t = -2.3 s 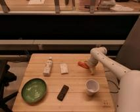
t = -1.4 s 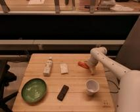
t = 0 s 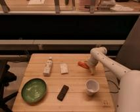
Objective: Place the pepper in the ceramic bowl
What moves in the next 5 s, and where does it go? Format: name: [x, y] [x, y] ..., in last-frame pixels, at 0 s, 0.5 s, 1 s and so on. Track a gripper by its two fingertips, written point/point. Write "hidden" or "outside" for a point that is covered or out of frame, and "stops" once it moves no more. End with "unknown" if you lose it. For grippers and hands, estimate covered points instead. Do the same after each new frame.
red pepper: [83, 65] [83, 65] [83, 65] [83, 65] [83, 65] [82, 65] [81, 66] [80, 66] [79, 67] [77, 68] [75, 68]
robot's right gripper: [92, 74]/[85, 63] [88, 68]/[81, 57] [85, 65]/[79, 54] [84, 66]/[78, 55] [84, 68]/[79, 59] [86, 69]/[80, 59] [84, 69]/[81, 63] [84, 67]/[83, 65] stops

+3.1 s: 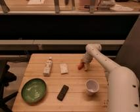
red pepper: [81, 66] [80, 66] [78, 67] [77, 68] [75, 69] [74, 69] [72, 70] [71, 71] [69, 72] [67, 72] [66, 73]
robot's right gripper: [84, 68]/[82, 64] [84, 66]/[83, 65] [84, 66]/[83, 65] [83, 66]/[83, 66] [83, 67]/[83, 66] [81, 67]/[81, 66] [80, 67]/[79, 67] [78, 68]/[77, 68] [75, 69]/[74, 68] [71, 70]/[71, 70] [68, 71]/[67, 71]

